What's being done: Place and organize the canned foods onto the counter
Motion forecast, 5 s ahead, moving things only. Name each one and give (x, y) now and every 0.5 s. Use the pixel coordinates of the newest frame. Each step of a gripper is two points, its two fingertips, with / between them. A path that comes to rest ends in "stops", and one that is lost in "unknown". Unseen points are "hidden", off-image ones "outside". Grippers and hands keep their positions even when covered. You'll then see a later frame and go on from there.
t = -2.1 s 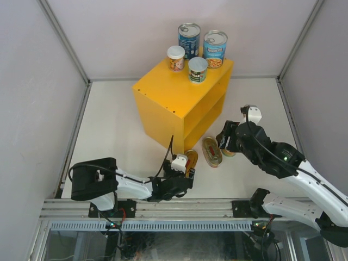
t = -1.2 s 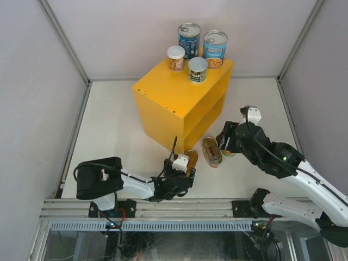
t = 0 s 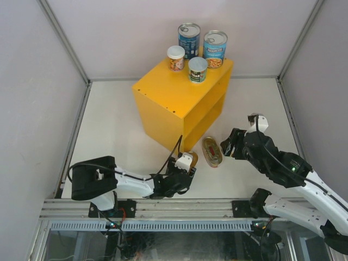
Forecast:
oval gold fish tin: (188, 163) (186, 167) (185, 169) (185, 169) (187, 167) (186, 153) (183, 139) (175, 125) (162, 103) (159, 94) (159, 87)
robot's left gripper: (178, 165)/(191, 172) (178, 168)/(191, 175) (179, 168)/(192, 176) (178, 167)/(191, 175) (178, 164)/(192, 174) (177, 151)/(192, 162) (173, 137)/(190, 149) (163, 124)/(182, 135) (151, 103)/(169, 111) (146, 91)/(163, 98) (149, 85)/(165, 91)
robot's right gripper: (222, 144)/(234, 144) (225, 145)/(237, 146) (227, 145)/(239, 147) (228, 145)/(240, 147) (230, 144)/(242, 146) (230, 143)/(241, 145) (229, 143)/(241, 145) (227, 140)/(239, 142) (223, 139)/(235, 140) (221, 137)/(232, 138) (220, 136)/(232, 137)

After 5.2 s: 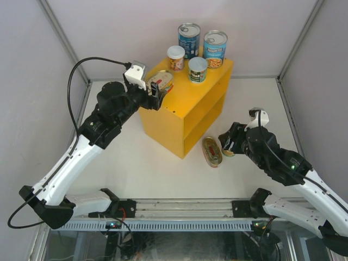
oval gold fish tin: (159, 84) (158, 82) (157, 80) (156, 79) (155, 77) (153, 76) stops
robot's left gripper: (149, 84)/(165, 91) (145, 80)/(161, 86) (148, 80)/(163, 86) (148, 79)/(163, 84) (143, 76)/(157, 82) (145, 75)/(159, 81) (145, 75)/(159, 81) (145, 75)/(159, 81) (145, 75)/(159, 81) (143, 75)/(161, 82) (142, 75)/(159, 81)
robot's right gripper: (220, 136)/(232, 137) (218, 136)/(230, 137) (218, 137)/(230, 137) (216, 137)/(228, 138) (215, 137)/(227, 138) (215, 137)/(227, 138) (214, 136)/(226, 137) stops

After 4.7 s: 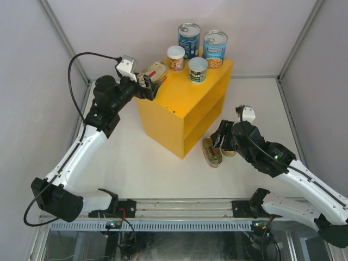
robot's left gripper: (142, 75)/(160, 82) (143, 75)/(159, 81) (143, 75)/(159, 81) (143, 75)/(161, 82) (138, 73)/(157, 79) (139, 74)/(159, 81) (138, 84)/(159, 92) (139, 97)/(159, 106) (139, 98)/(159, 107) (139, 98)/(159, 107) (137, 104)/(157, 113)
robot's right gripper: (212, 136)/(224, 137) (212, 136)/(223, 137) (211, 136)/(223, 137) (212, 136)/(224, 137) (212, 138)/(225, 139) (208, 146)/(224, 147) (205, 151)/(222, 152) (204, 153)/(222, 153) (205, 155)/(223, 155) (204, 155)/(222, 155) (205, 156)/(218, 156)

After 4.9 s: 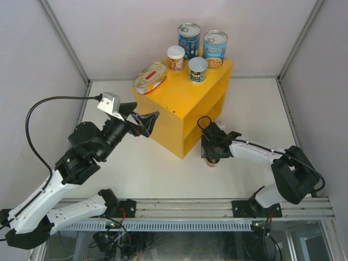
oval gold fish tin: (211, 152) (199, 162) (186, 173) (182, 177) (185, 178) stops
robot's left gripper: (138, 103)/(158, 112) (136, 119)/(155, 128) (134, 139)/(150, 147) (134, 140)/(151, 148) (135, 141)/(153, 148) (145, 147)/(163, 155) (164, 165)/(181, 175) (179, 178)/(196, 189) (176, 178)/(193, 188) stops
robot's right gripper: (205, 156)/(219, 156) (193, 165)/(206, 166) (178, 174)/(190, 180) (176, 177)/(188, 186) (177, 176)/(195, 187) (186, 176)/(205, 186) (215, 169)/(232, 181) (228, 162)/(244, 175) (227, 160)/(243, 172) stops

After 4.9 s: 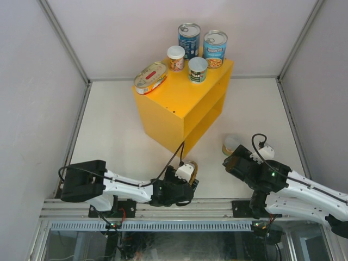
oval gold fish tin: (187, 177) (188, 176) (187, 178) (188, 181) (187, 184) (187, 173) (180, 158) (169, 134) (169, 112) (168, 102) (169, 94)
robot's left gripper: (175, 177)/(192, 186) (179, 177)/(193, 184) (179, 179)/(192, 186) (181, 182)/(194, 190) (177, 184)/(190, 194) (178, 171)/(191, 184) (170, 157)/(185, 171) (158, 137)/(175, 149) (155, 114)/(173, 124) (154, 104)/(171, 113) (155, 95)/(171, 104)
robot's right gripper: (227, 160)/(243, 172) (224, 162)/(240, 173) (225, 163)/(241, 174) (229, 165)/(244, 177) (229, 166)/(244, 177) (228, 165)/(244, 176) (229, 164)/(245, 176) (230, 161)/(245, 173) (232, 158)/(247, 169) (234, 152)/(250, 163) (234, 147)/(250, 158)

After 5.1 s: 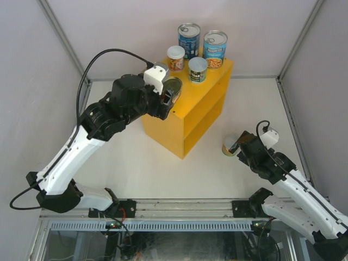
robot's left gripper: (156, 94)/(172, 104) (160, 91)/(175, 99) (159, 86)/(174, 94) (159, 86)/(175, 95) (156, 79)/(175, 89) (146, 83)/(165, 93) (146, 97)/(163, 108) (146, 101)/(163, 112) (149, 101)/(166, 112) (149, 102)/(166, 113) (146, 106)/(164, 116)
robot's right gripper: (234, 147)/(250, 157) (232, 145)/(249, 155) (231, 144)/(247, 154) (230, 144)/(246, 154) (231, 144)/(247, 154) (231, 145)/(248, 154) (227, 137)/(244, 146) (225, 138)/(241, 146) (225, 137)/(241, 146) (225, 138)/(238, 145) (225, 139)/(238, 146)

